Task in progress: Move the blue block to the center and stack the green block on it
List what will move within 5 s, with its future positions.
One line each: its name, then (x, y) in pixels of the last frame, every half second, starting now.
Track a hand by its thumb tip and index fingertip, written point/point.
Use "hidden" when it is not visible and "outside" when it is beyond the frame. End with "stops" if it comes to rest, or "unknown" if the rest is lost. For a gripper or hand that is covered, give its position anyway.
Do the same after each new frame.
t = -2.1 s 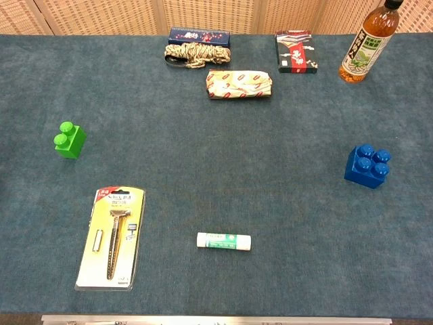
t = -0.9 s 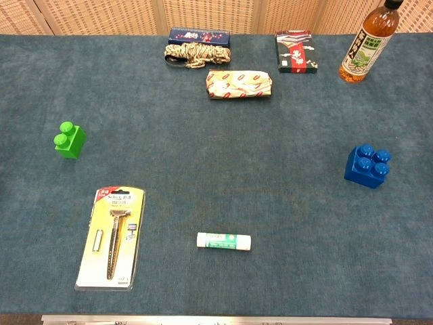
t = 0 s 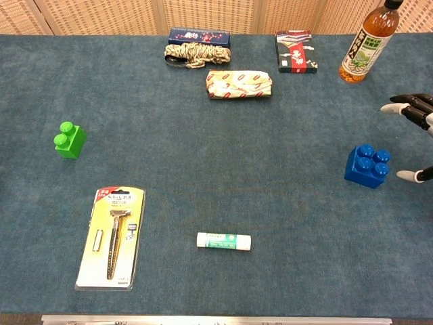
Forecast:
blue block: (367, 166) (367, 166) (368, 165) (370, 162) (373, 160) (373, 160) (372, 160) (370, 157) (366, 151) (345, 132) (314, 114)
right robot hand: (398, 174)/(382, 110) (378, 183)/(358, 123) (373, 183)/(351, 125) (377, 177)/(357, 118) (386, 173)/(369, 113) (386, 176)/(370, 126) (383, 176)/(371, 138) (378, 174)/(370, 139) (373, 169)/(368, 133) (353, 149)/(346, 112) (322, 130)/(316, 94)

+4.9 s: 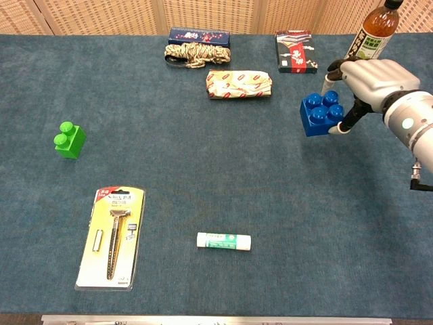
blue block: (321, 114) (283, 113) (248, 122) (228, 126) (220, 131) (208, 134) (205, 135) (209, 130) stops
right robot hand: (330, 131)/(323, 94) (290, 129)/(286, 94) (253, 138)/(254, 102) (231, 143)/(237, 108) (222, 146)/(230, 112) (210, 148)/(219, 115) (207, 149)/(216, 116) (207, 145)/(214, 112) (206, 136)/(212, 93) (216, 131)/(220, 70) (280, 113)/(276, 52)

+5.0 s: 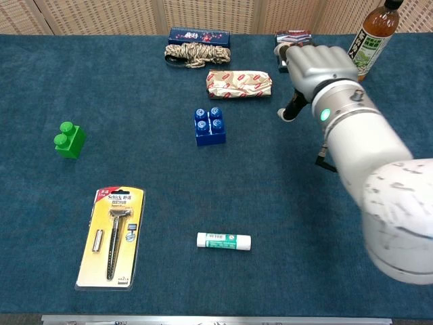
left robot hand: outside outside outside outside (28, 147)/(38, 92) (54, 146)/(64, 95) (72, 150)/(82, 101) (80, 148)/(89, 102) (81, 149)/(89, 103) (70, 150)/(77, 105) (56, 151)/(60, 106)
right robot hand: (280, 113)/(276, 52) (336, 95)/(321, 28) (396, 120)/(364, 49) outside outside outside outside outside outside outside outside

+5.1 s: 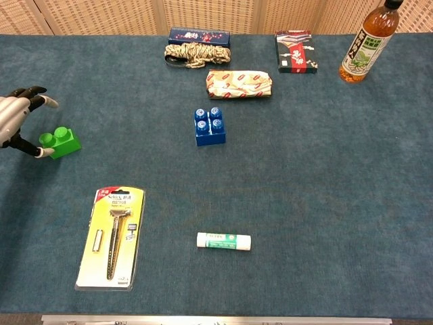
green block: (60, 143) (57, 142) (57, 142) (57, 142) (58, 141) (60, 138) (76, 121) (114, 108) (149, 99) (165, 96) (185, 100)
left robot hand: (53, 151)/(57, 106) (43, 147)/(47, 105) (54, 146)/(56, 119) (52, 148)/(52, 127) (52, 148)/(53, 130) (55, 145)/(55, 127) (70, 127)/(70, 108) (107, 114)/(108, 95) (144, 105)/(143, 86) (161, 104)/(159, 83) (182, 107)/(177, 87)

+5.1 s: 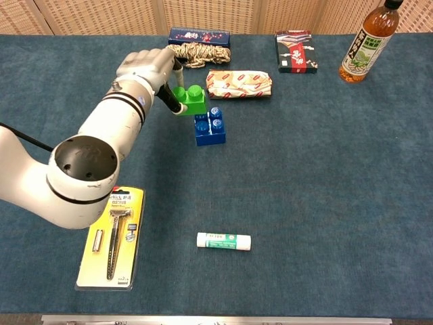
green block: (189, 101) (200, 106) (206, 104) (208, 107) (210, 109) (210, 113) stops
left robot hand: (186, 108)/(181, 88) (196, 112)/(191, 93) (203, 111)/(198, 91) (203, 116)/(200, 95) (205, 118)/(202, 98) (205, 123)/(202, 102) (205, 126)/(205, 103) (201, 124)/(204, 94) (179, 118)/(186, 80) (111, 107)/(121, 66) (31, 124)/(43, 79)

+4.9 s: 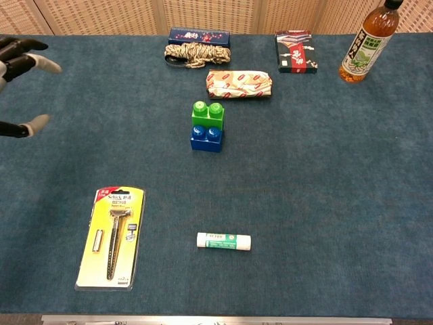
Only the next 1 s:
robot's left hand: (45, 82) outside outside

